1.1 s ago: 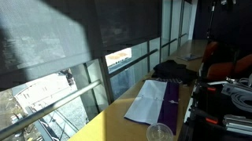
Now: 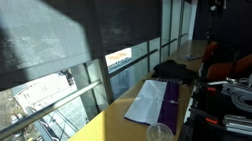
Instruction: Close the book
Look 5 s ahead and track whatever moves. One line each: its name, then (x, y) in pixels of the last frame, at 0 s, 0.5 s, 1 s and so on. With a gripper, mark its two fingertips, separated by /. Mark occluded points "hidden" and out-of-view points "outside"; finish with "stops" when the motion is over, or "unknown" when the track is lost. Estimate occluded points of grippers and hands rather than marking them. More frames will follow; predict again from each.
purple binder with white pages: (154, 103) (154, 103) (154, 103) (154, 103) (154, 103) (154, 103) (154, 104) (154, 104) (152, 103) (150, 97) (155, 86)
gripper: (220, 18)/(214, 16) (183, 38)/(178, 37) (165, 54)/(160, 54) (160, 66)/(156, 67) (158, 74)/(155, 76) (155, 80)/(152, 82) (151, 80)/(148, 82) (150, 82)/(147, 83) (146, 80)/(146, 80) (143, 74)/(143, 74) (143, 61)/(143, 61)

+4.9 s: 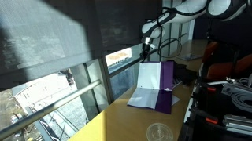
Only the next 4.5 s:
purple binder with white pages: (154, 88) (163, 77) (162, 76) (159, 78) (157, 82) (157, 89) (157, 92) stops
gripper: (143, 63)/(143, 63) (146, 54)/(146, 54) (148, 56)/(148, 56) (145, 56)/(145, 56) (139, 62)/(139, 62) (135, 70)/(135, 72) (139, 62)/(137, 67) (164, 46)/(160, 47) (175, 45)/(170, 46) (176, 44)/(171, 46)

